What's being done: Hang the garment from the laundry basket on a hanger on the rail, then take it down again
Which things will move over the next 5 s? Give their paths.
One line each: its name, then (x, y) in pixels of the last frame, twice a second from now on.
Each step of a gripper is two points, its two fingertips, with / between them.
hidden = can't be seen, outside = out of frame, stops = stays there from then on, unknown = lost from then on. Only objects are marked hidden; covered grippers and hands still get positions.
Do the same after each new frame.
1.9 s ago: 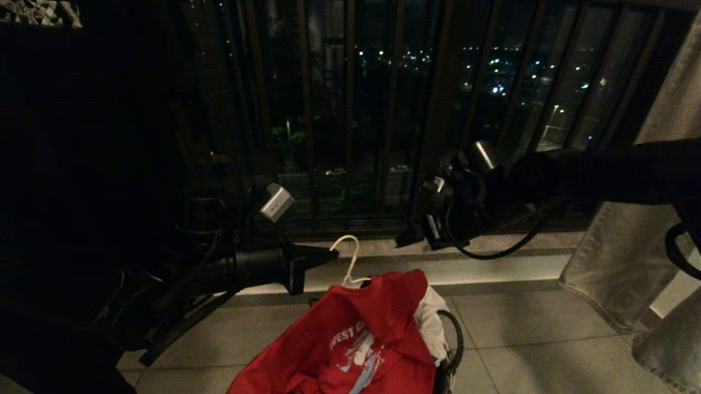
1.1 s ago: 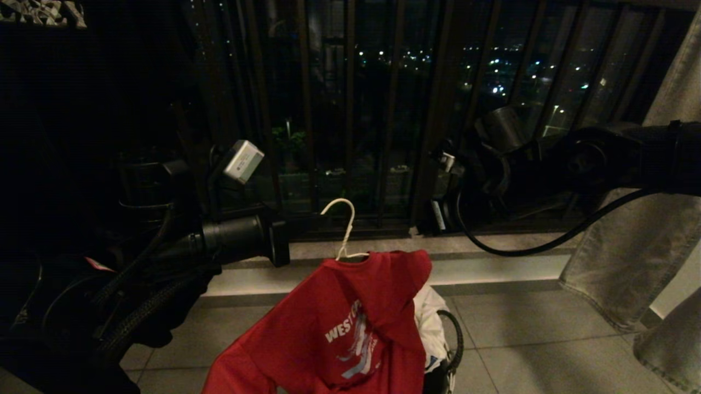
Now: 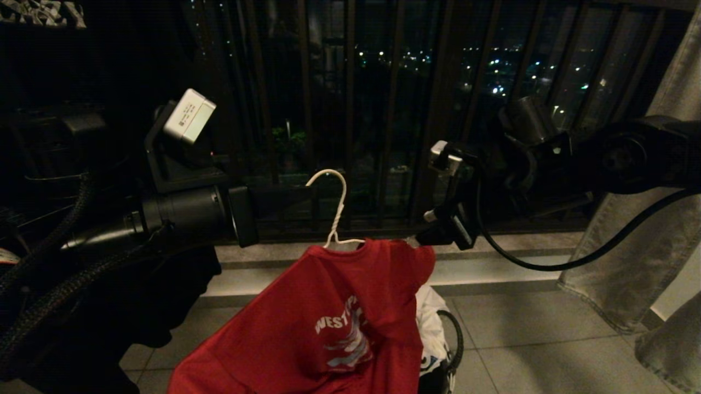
red printed T-shirt: (320, 336) (313, 335) (307, 341) (302, 344) (297, 346) (291, 349) (281, 350) (269, 350) (269, 344) (307, 334) (337, 323)
white wire hanger: (332, 241) (326, 238) (317, 241) (309, 240) (301, 240) (294, 240) (288, 237) (280, 227) (275, 221) (279, 213) (301, 191)
robot's left gripper: (314, 182)/(316, 182) (305, 174)/(307, 174) (289, 165)/(290, 165) (270, 157)/(270, 157) (258, 149)/(259, 149) (247, 140)/(247, 140) (240, 132)/(240, 132) (238, 127)/(238, 127) (236, 129)/(236, 130) (228, 111)/(225, 111) (209, 94)/(206, 86)
robot's right gripper: (416, 241)/(433, 217) (427, 271)/(429, 227) (413, 262)/(410, 215) (412, 284)/(401, 231) (399, 292)/(387, 237) (382, 292)/(371, 239) (372, 292)/(366, 262) (369, 277)/(368, 272) (369, 277)/(368, 271) (376, 276)/(375, 272) (396, 260)/(395, 256)

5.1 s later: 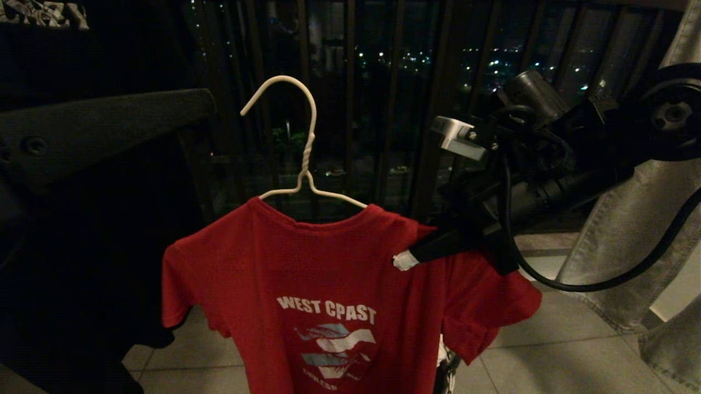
red printed T-shirt: (341, 322) (355, 309) (404, 285) (451, 283) (481, 281) (497, 282) (517, 286) (522, 276) (536, 272) (547, 275) (556, 280)
white wire hanger: (305, 188) (326, 171) (379, 138) (424, 131) (452, 125) (471, 126) (495, 129) (527, 111) (561, 101) (580, 102) (593, 106)
robot's left gripper: (206, 92)/(204, 83) (158, 50)/(152, 33) (150, 33)/(149, 31) (169, 59)/(169, 58) (193, 131)/(193, 131) (261, 175)/(262, 175) (258, 168)/(259, 168) (257, 166)/(258, 166) (255, 164)/(256, 163) (251, 159)/(252, 159) (243, 154)/(244, 153)
robot's right gripper: (398, 260)/(397, 256) (416, 246)/(415, 243) (453, 216)/(452, 214) (500, 210)/(500, 209) (520, 213)/(522, 212) (534, 208)/(535, 207) (560, 221)/(561, 220) (587, 218)/(589, 216) (620, 220)/(622, 218) (647, 222)/(649, 220) (655, 233)/(656, 231)

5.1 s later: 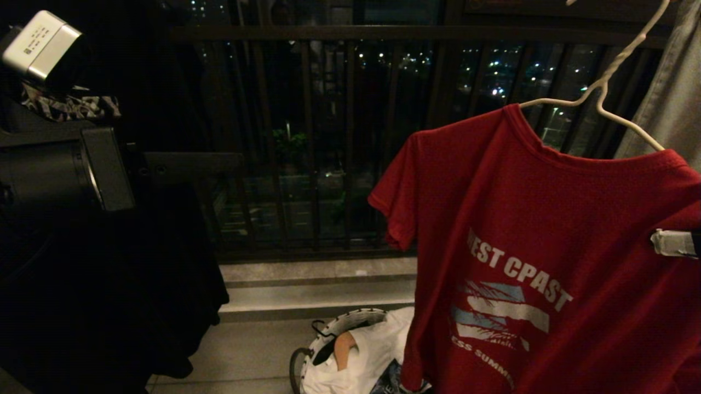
red printed T-shirt: (558, 280) (559, 286) (560, 293) (561, 299) (562, 304) (566, 292) (574, 272) (574, 245) (565, 224) (560, 224) (555, 230)
white wire hanger: (595, 106) (601, 112) (604, 123) (607, 135) (616, 141) (639, 124) (652, 103) (654, 67) (637, 44) (611, 51) (586, 64)
robot's left gripper: (242, 153)/(243, 152) (240, 151)/(241, 151) (240, 152)/(241, 151) (246, 159)/(247, 158) (246, 158)/(247, 157) (244, 156)/(245, 155) (241, 155)/(243, 154) (239, 153)/(240, 152) (233, 148)/(234, 148) (225, 142)/(226, 142) (220, 137)/(221, 137)
robot's right gripper: (656, 235)/(657, 233) (663, 246)/(664, 243) (666, 244)/(667, 242) (671, 268)/(672, 266) (671, 290)/(672, 287) (691, 267)/(692, 265) (693, 232)/(696, 231) (687, 196)/(690, 195) (664, 165)/(668, 165) (629, 158)/(633, 158) (611, 165)/(615, 165)

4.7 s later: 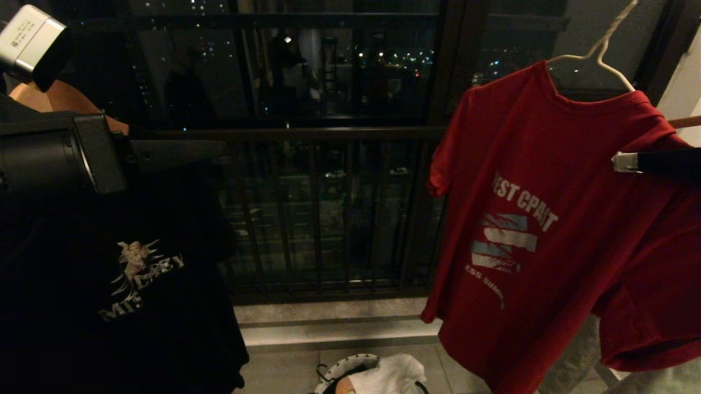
red printed T-shirt: (559, 228) (551, 231) (546, 231) (540, 231) (538, 232) (543, 233) (548, 232) (552, 231) (551, 233) (547, 234) (545, 235)
white wire hanger: (597, 59) (577, 68) (566, 73) (558, 74) (558, 74) (562, 75) (569, 75) (575, 76) (571, 76) (566, 76) (563, 76)
robot's left gripper: (223, 140)/(224, 139) (219, 136)/(220, 136) (205, 125)/(206, 125) (200, 120)/(201, 119) (201, 121)/(203, 120) (200, 120)/(201, 119) (199, 118)/(200, 118) (199, 119)/(200, 118) (199, 117)/(200, 116) (200, 125)/(201, 124) (181, 122)/(182, 121)
robot's right gripper: (621, 161)/(625, 161) (604, 162)/(608, 161) (585, 170)/(589, 169) (578, 172)/(582, 172) (579, 172)/(583, 172) (583, 168)/(597, 167) (582, 174)/(626, 170) (625, 170)/(683, 164) outside outside outside

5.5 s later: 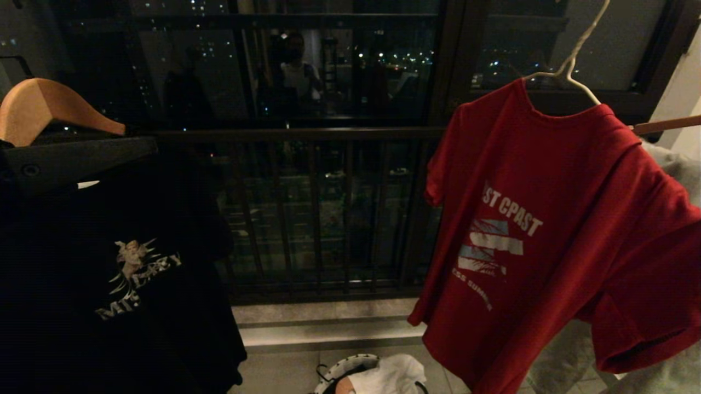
red printed T-shirt: (545, 236) (548, 234) (553, 232) (550, 234) (550, 235) (550, 236) (550, 238) (563, 241) (576, 247) (579, 253) (571, 250)
white wire hanger: (564, 77) (568, 77) (573, 76) (571, 77) (569, 77) (568, 77) (566, 77) (580, 77) (594, 78) (600, 79) (593, 79)
robot's left gripper: (151, 134)/(152, 133) (179, 168)/(179, 168) (212, 180)/(213, 180) (220, 185)/(221, 186) (222, 190)/(223, 190) (220, 187)/(221, 187) (220, 188)/(221, 188) (222, 179)/(223, 179) (222, 174)/(223, 173) (236, 174)/(237, 173) (253, 178)/(255, 178)
robot's right gripper: outside outside outside outside outside (696, 285)/outside outside outside outside outside outside

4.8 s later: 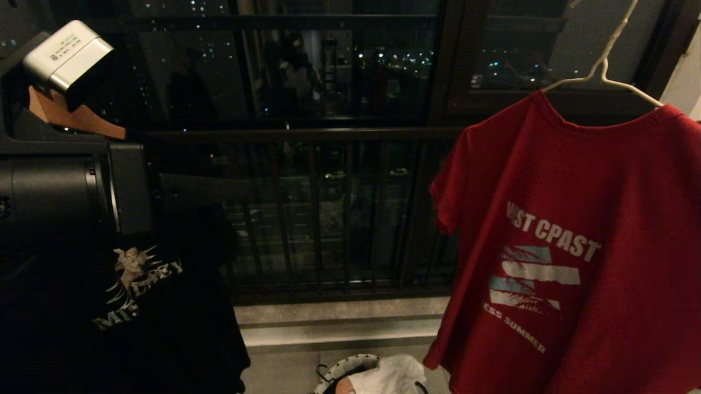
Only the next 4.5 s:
red printed T-shirt: (576, 254) (562, 243) (548, 232) (540, 226) (558, 241) (559, 245) (557, 246) (550, 244) (536, 235) (524, 228)
white wire hanger: (599, 80) (585, 79) (570, 78) (560, 77) (565, 77) (567, 78) (569, 79) (567, 79) (559, 78) (552, 77)
robot's left gripper: (251, 178)/(253, 178) (255, 178)/(256, 178) (257, 179)/(259, 179) (254, 182)/(256, 181) (248, 188)/(250, 188) (221, 209)/(222, 210) (167, 222)/(168, 223) outside outside outside

